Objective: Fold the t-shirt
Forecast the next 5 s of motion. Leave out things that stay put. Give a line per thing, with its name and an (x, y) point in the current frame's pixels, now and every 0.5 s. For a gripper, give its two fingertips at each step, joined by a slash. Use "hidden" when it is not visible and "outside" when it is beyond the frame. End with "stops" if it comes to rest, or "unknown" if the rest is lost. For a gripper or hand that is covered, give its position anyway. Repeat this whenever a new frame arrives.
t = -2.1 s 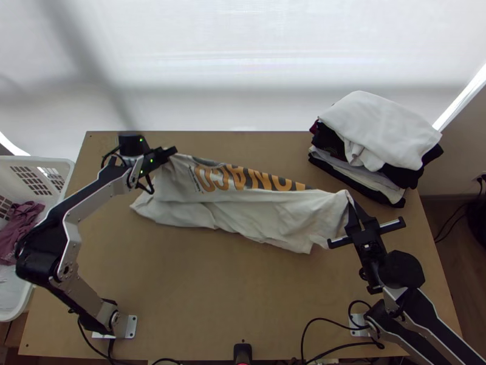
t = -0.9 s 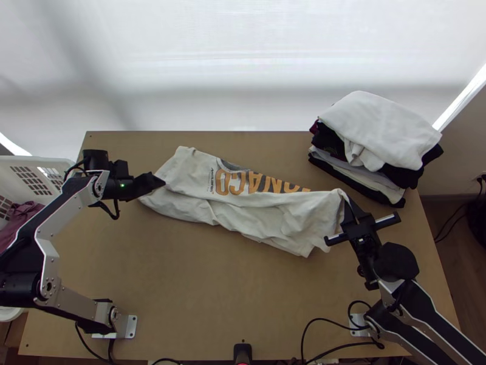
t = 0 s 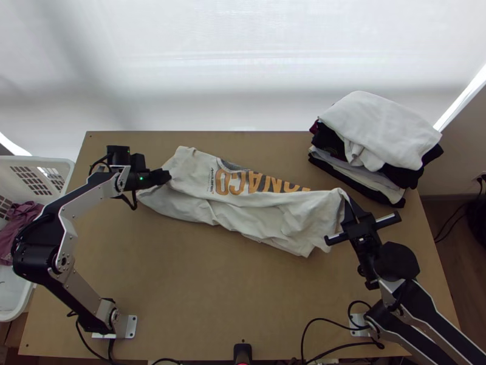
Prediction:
white t-shirt with orange print: (243, 201) (243, 200) (232, 181) (231, 182) (233, 187) (234, 192) (233, 192) (232, 192) (232, 192) (232, 192) (230, 185)
robot's left gripper: (169, 176)/(169, 176) (149, 139)/(149, 139) (103, 111)/(103, 111) (75, 107)/(79, 105) (119, 135)/(143, 126) (157, 137)/(178, 131) (165, 132)/(165, 132) (150, 139)/(150, 139) (157, 152)/(157, 152) (164, 157)/(164, 157) (154, 148)/(154, 148)
robot's right gripper: (347, 192)/(347, 192) (354, 180)/(354, 180) (352, 152)/(352, 152) (339, 140)/(339, 140) (335, 159)/(335, 159) (333, 157)/(333, 157) (330, 160)/(330, 160) (329, 161)/(329, 161) (329, 161)/(329, 161) (329, 161)/(329, 161) (333, 160)/(333, 160)

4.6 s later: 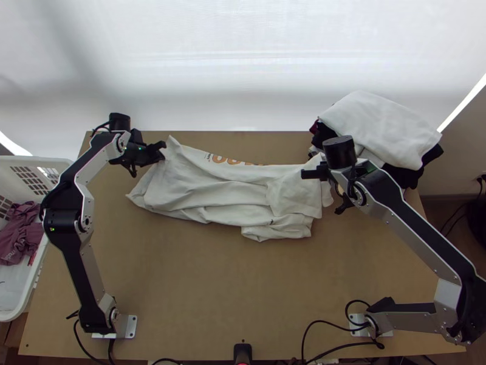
white t-shirt with orange print: (232, 192) (230, 184) (227, 168) (219, 135) (223, 88) (243, 152) (244, 279) (246, 268) (240, 253) (229, 232) (220, 213)
robot's left gripper: (163, 157)/(163, 157) (147, 138)/(147, 138) (114, 96)/(114, 96) (58, 56)/(58, 56) outside outside outside (83, 192)/(83, 192) (101, 183)/(101, 183) (86, 150)/(86, 150) (99, 139)/(99, 139)
robot's right gripper: (329, 161)/(329, 161) (335, 159)/(335, 159) (343, 133)/(343, 133) (349, 81)/(349, 81) outside outside outside (368, 201)/(368, 201) (334, 165)/(334, 165) (318, 137)/(318, 137) (313, 124)/(313, 124)

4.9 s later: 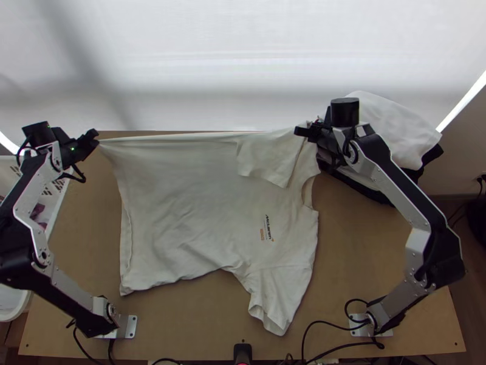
white t-shirt with orange print: (219, 212) (220, 215) (221, 219) (222, 222) (222, 226) stops
robot's left gripper: (96, 140)/(96, 140) (105, 140)/(105, 140) (110, 146)/(110, 146) (117, 163)/(117, 163) (112, 175)/(112, 175) (111, 174)/(111, 174) (108, 165)/(108, 165) (89, 158)/(89, 158) (87, 172)/(87, 172) (89, 182)/(89, 182) (95, 193)/(95, 193)
robot's right gripper: (314, 125)/(314, 125) (308, 121)/(308, 121) (304, 128)/(304, 128) (299, 147)/(299, 147) (300, 163)/(300, 163) (303, 160)/(303, 160) (308, 146)/(308, 146) (329, 170)/(329, 170) (335, 250)/(335, 250) (319, 259)/(319, 259) (308, 260)/(308, 260)

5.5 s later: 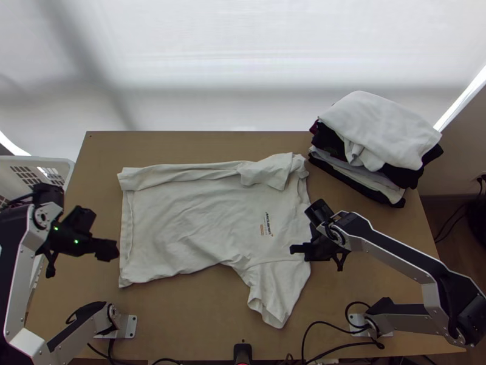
white t-shirt with orange print: (222, 227) (222, 227) (222, 227) (224, 225) (218, 183) (210, 132) (224, 164) (243, 217) (226, 259) (225, 251) (226, 245)
robot's left gripper: (107, 253)/(107, 253) (117, 276)/(117, 276) (124, 280)/(124, 280) (126, 271)/(126, 271) (103, 193)/(103, 193) (42, 102)/(75, 90) outside outside (27, 194)/(59, 178) (80, 203)/(107, 192) (88, 185)/(113, 173)
robot's right gripper: (305, 258)/(305, 258) (305, 257)/(305, 257) (306, 256)/(306, 256) (308, 253)/(308, 253) (313, 174)/(313, 174) (330, 80)/(330, 80) (397, 18)/(397, 18) outside (380, 175)/(380, 175) (324, 183)/(324, 183) (314, 158)/(314, 158)

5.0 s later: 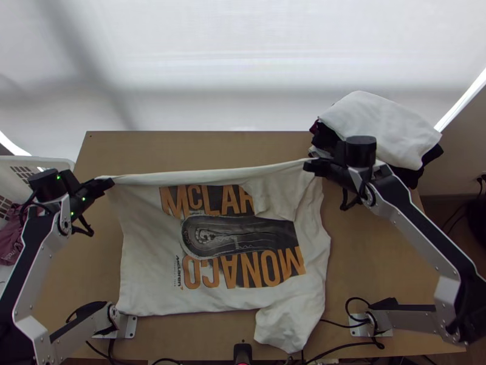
white t-shirt with orange print: (226, 245) (221, 233) (217, 227) (217, 229) (217, 233) (217, 236) (217, 238) stops
robot's left gripper: (88, 185)/(113, 173) (94, 171)/(117, 159) (98, 165)/(121, 153) (105, 171)/(126, 157) (101, 180)/(118, 167) (103, 201)/(120, 188) (105, 212)/(125, 198) (116, 209)/(116, 209) (109, 202)/(109, 202) (115, 207)/(115, 207) (114, 208)/(114, 208)
robot's right gripper: (314, 158)/(314, 158) (305, 146)/(305, 146) (300, 143)/(300, 143) (301, 148)/(301, 148) (303, 162)/(303, 162) (306, 172)/(306, 172) (305, 191)/(305, 191) (307, 199)/(307, 199) (321, 217)/(321, 217) (319, 274)/(319, 274) (315, 280)/(315, 280)

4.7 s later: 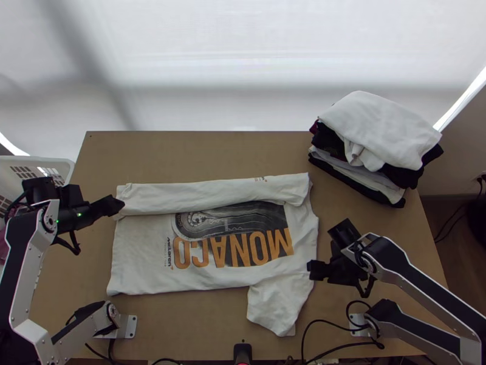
white t-shirt with orange print: (217, 240) (217, 240) (217, 240) (217, 240) (217, 240) (218, 240) (220, 235) (220, 224) (217, 212) (215, 205) (216, 200)
robot's left gripper: (114, 207)/(114, 207) (114, 209)/(114, 209) (116, 248)/(116, 248) (108, 285)/(108, 285) (116, 290)/(116, 290) (115, 284)/(115, 284) (116, 263)/(116, 263) (114, 245)/(114, 245) (114, 218)/(114, 218) (114, 197)/(114, 197) (118, 188)/(118, 188)
robot's right gripper: (317, 278)/(317, 278) (313, 283)/(313, 283) (306, 284)/(306, 284) (304, 282)/(304, 282) (304, 282)/(304, 282) (306, 279)/(306, 279) (310, 267)/(310, 267) (304, 241)/(304, 241) (298, 204)/(298, 204) (302, 175)/(302, 175) (301, 163)/(301, 163)

